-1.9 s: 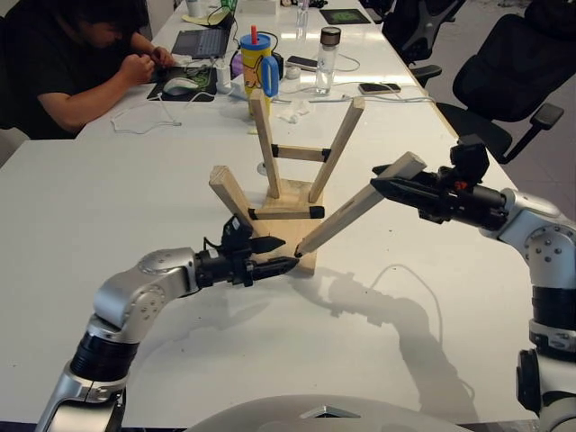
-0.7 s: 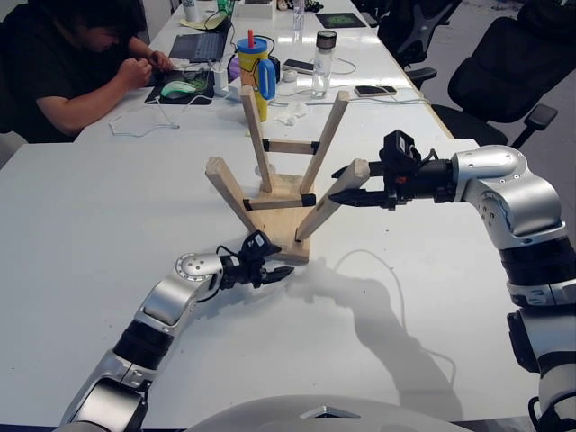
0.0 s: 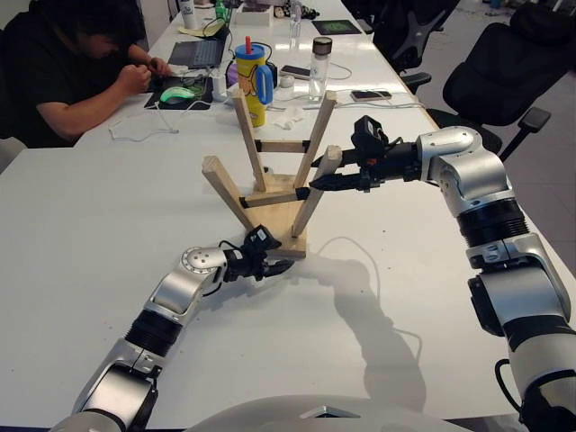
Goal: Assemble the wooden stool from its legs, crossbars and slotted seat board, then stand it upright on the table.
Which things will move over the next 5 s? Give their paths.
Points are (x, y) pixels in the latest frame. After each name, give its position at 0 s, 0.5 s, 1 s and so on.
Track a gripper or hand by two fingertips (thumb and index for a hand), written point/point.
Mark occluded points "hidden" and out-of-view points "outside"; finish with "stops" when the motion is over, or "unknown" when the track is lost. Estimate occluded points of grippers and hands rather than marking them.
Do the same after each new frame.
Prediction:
wooden stool: (276, 182) (274, 183) (269, 180) (266, 183) (264, 181) (269, 178) (267, 178) (269, 179) (270, 180) (265, 178) (272, 180)
wooden stool leg: (317, 192) (314, 197) (309, 196) (305, 198) (302, 196) (312, 192) (309, 193) (311, 193) (311, 194) (307, 193) (302, 198)
left gripper: (282, 243)/(294, 262) (284, 243)/(295, 262) (229, 120)/(267, 151) (258, 156)/(270, 158) (226, 137)/(260, 159) (251, 228)/(275, 244) (256, 239)/(282, 250) (258, 238)/(283, 250) (258, 238)/(283, 250) (248, 215)/(272, 229) (242, 243)/(260, 255)
right gripper: (309, 185)/(311, 165) (306, 193)/(308, 173) (301, 191)/(302, 171) (296, 193)/(299, 173) (293, 195)/(297, 175) (314, 207)/(324, 186) (311, 154)/(320, 144) (272, 108)/(283, 103) (265, 115)/(277, 108) (358, 86)/(364, 64) (310, 155)/(314, 151)
human hand on the left: (146, 68)/(150, 73) (144, 69)/(149, 74) (148, 67)/(153, 71) (147, 73)/(152, 77) (146, 69)/(150, 72) (147, 59)/(152, 63) (146, 59)/(150, 63) (149, 60)/(154, 65) (152, 65)/(157, 69) (145, 57)/(149, 61) (149, 59)/(153, 64)
human hand on the right: (156, 70)/(166, 75) (155, 71)/(165, 76) (158, 69)/(167, 73) (158, 74)/(167, 79) (156, 70)/(165, 75) (158, 61)/(167, 65) (157, 61)/(166, 65) (161, 62)/(170, 67) (164, 67)/(172, 72) (157, 60)/(167, 65) (160, 60)/(169, 64)

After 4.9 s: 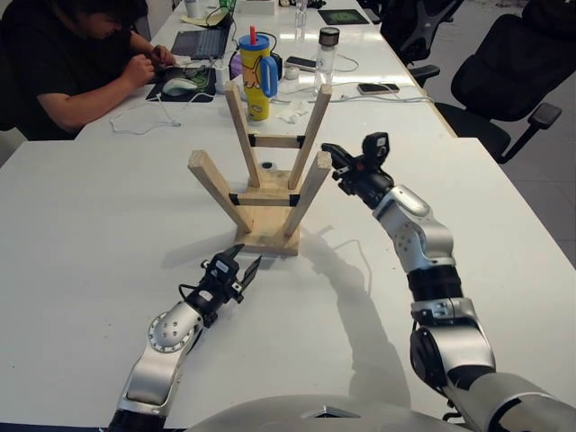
wooden stool: (266, 178) (296, 189) (302, 191) (301, 192) (301, 192) (300, 192) (304, 193) (304, 180) (259, 175) (251, 173) (232, 175)
wooden stool leg: (308, 193) (279, 214) (267, 217) (265, 217) (261, 217) (258, 216) (261, 219) (264, 184) (265, 190) (302, 179) (267, 177)
left gripper: (244, 244)/(262, 256) (234, 242)/(253, 250) (224, 245)/(241, 251) (217, 254)/(234, 260) (233, 250)/(249, 261) (224, 249)/(240, 257) (232, 252)/(249, 258) (239, 247)/(256, 254) (299, 243)/(312, 260) (301, 238)/(313, 255) (269, 240)/(280, 256)
right gripper: (321, 148)/(325, 144) (265, 182)/(269, 179) (305, 220)/(309, 216) (354, 234)/(356, 230) (356, 233)/(358, 229) (356, 235)/(358, 231) (360, 239)/(363, 236) (373, 227)/(375, 221) (324, 155)/(327, 150) (324, 162)/(326, 158) (292, 178)/(294, 174)
human hand on the left: (148, 58)/(153, 63) (151, 61)/(155, 66) (153, 62)/(157, 66) (151, 62)/(156, 67) (151, 62)/(156, 67) (151, 62)/(156, 67) (155, 61)/(159, 66) (153, 59)/(157, 65) (148, 60)/(153, 65) (150, 59)/(155, 64) (129, 51)/(137, 52)

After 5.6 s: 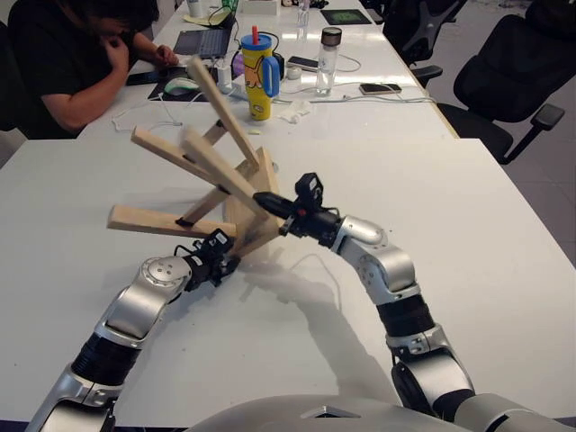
wooden stool: (210, 178) (188, 183) (171, 186) (169, 186) (167, 182) (179, 167) (191, 152) (203, 137) (208, 137) (204, 131) (199, 124)
wooden stool leg: (225, 175) (178, 183) (139, 190) (138, 190) (135, 187) (143, 172) (151, 157) (159, 141) (165, 140) (166, 134) (169, 124)
left gripper: (231, 243)/(240, 258) (214, 253)/(230, 264) (201, 254)/(224, 261) (206, 219)/(235, 220) (209, 216)/(225, 218) (180, 180)/(194, 182) (152, 144)/(163, 146) (123, 108)/(131, 110) (178, 202)/(184, 204) (185, 179)/(195, 190) (178, 155)/(192, 161)
right gripper: (253, 198)/(256, 193) (268, 219)/(272, 215) (280, 236)/(283, 232) (275, 236)/(278, 232) (272, 233)/(275, 229) (271, 234)/(274, 231) (271, 235)/(273, 232) (270, 236)/(273, 233) (274, 246)/(276, 242) (271, 247)/(274, 244) (302, 203)/(306, 201)
human hand on the left: (104, 41)/(115, 37) (104, 41)/(116, 36) (105, 41)/(116, 36) (105, 41)/(116, 37) (113, 43)/(121, 39) stops

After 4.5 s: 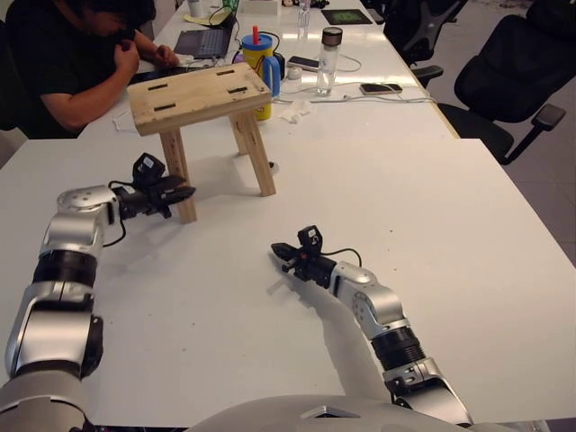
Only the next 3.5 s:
wooden stool: (204, 131) (199, 124) (194, 117) stops
wooden stool leg: (166, 134) (169, 124) (173, 114) stops
left gripper: (185, 179)/(195, 190) (178, 155)/(192, 161) (171, 132)/(188, 133) (173, 124)/(190, 124) (176, 120)/(194, 119) (179, 116)/(198, 115) (180, 112)/(199, 112) (180, 109)/(199, 109)
right gripper: (271, 247)/(274, 244) (302, 203)/(306, 201) (334, 159)/(337, 157) (339, 149)/(343, 147) (339, 147)/(342, 145) (338, 144)/(341, 143) (338, 142)/(342, 140) (338, 139)/(342, 138)
human hand on the left: (117, 46)/(125, 41) (116, 46)/(124, 41) (115, 46)/(123, 41) (121, 57)/(128, 53) (128, 72)/(135, 69) (135, 86)/(143, 84) (136, 90)/(144, 88) (137, 90)/(145, 88)

